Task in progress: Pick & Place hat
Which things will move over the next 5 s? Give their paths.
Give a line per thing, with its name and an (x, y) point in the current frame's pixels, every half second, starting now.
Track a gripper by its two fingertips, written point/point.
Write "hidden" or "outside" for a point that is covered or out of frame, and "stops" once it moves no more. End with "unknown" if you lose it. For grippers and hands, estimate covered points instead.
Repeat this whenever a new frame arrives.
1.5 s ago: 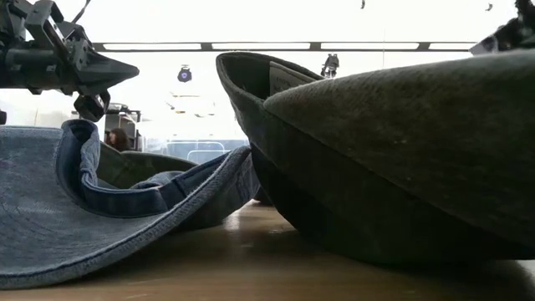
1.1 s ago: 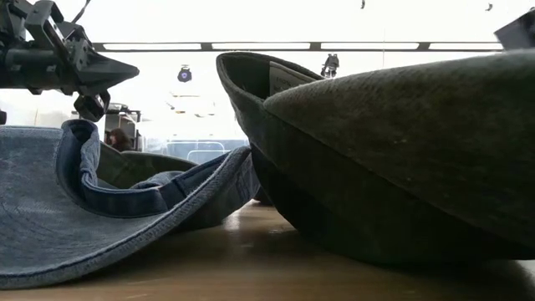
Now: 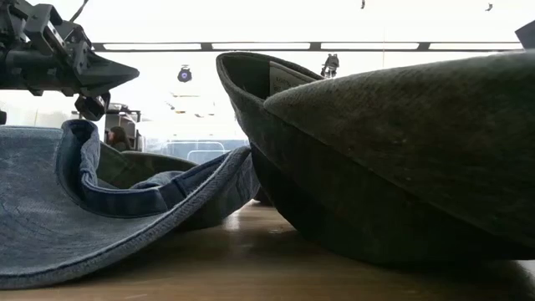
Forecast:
black cap: hidden hidden hidden hidden (460, 47) (404, 38) (365, 53) (349, 76) (369, 84) (374, 85) hidden
robot's left gripper: (136, 77)/(136, 77) (136, 77)/(136, 77) (136, 76)/(136, 76) (136, 74)/(136, 74) (136, 56)/(136, 56) stops
robot's right gripper: outside outside outside outside (527, 20)/(527, 20) (383, 16)/(383, 16) (338, 26)/(338, 26) (354, 64)/(354, 64) (387, 64)/(387, 63) (381, 80)/(380, 79) (379, 99)/(379, 99)

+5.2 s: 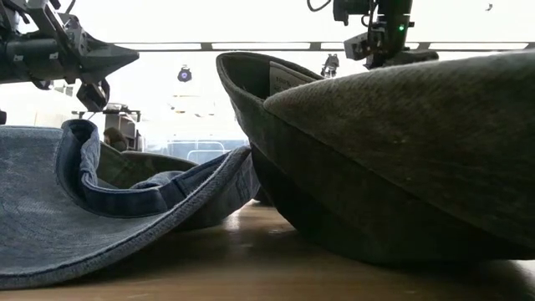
robot's right gripper: (379, 100)/(379, 100) (385, 108)/(385, 108) (387, 112)/(387, 112) (387, 112)/(386, 112) (391, 114)/(384, 111) (392, 100)/(383, 98) (394, 89)/(386, 88) (379, 64)/(374, 69) (390, 24)/(385, 36) (399, 112)/(401, 118) (392, 151)/(401, 154)

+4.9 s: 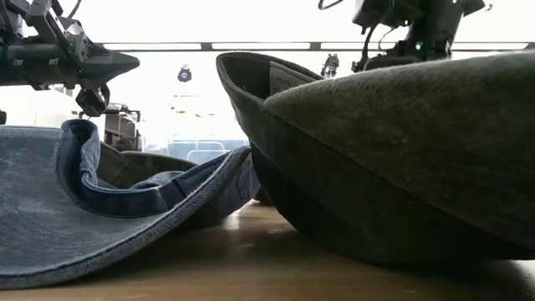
grey-blue cap: (301, 174) (301, 174) (301, 174) (300, 173) (299, 168) (309, 91) (335, 59) (332, 69) (306, 66) (283, 45) (277, 9)
robot's left gripper: (137, 66)/(137, 66) (137, 66)/(137, 66) (137, 66)/(137, 66) (137, 66)/(137, 66) (137, 66)/(137, 66) (137, 66)/(137, 66) (137, 65)/(137, 65) (129, 20)/(129, 20) (129, 18)/(129, 18) (132, 2)/(132, 2) outside
robot's right gripper: (387, 145)/(396, 149) (385, 165)/(397, 168) (376, 172)/(387, 177) (381, 175)/(385, 178) (383, 172)/(384, 172) (380, 51)/(380, 51) (393, 33)/(393, 33) (384, 50)/(384, 50) (349, 49)/(350, 49) (313, 31)/(313, 31) outside

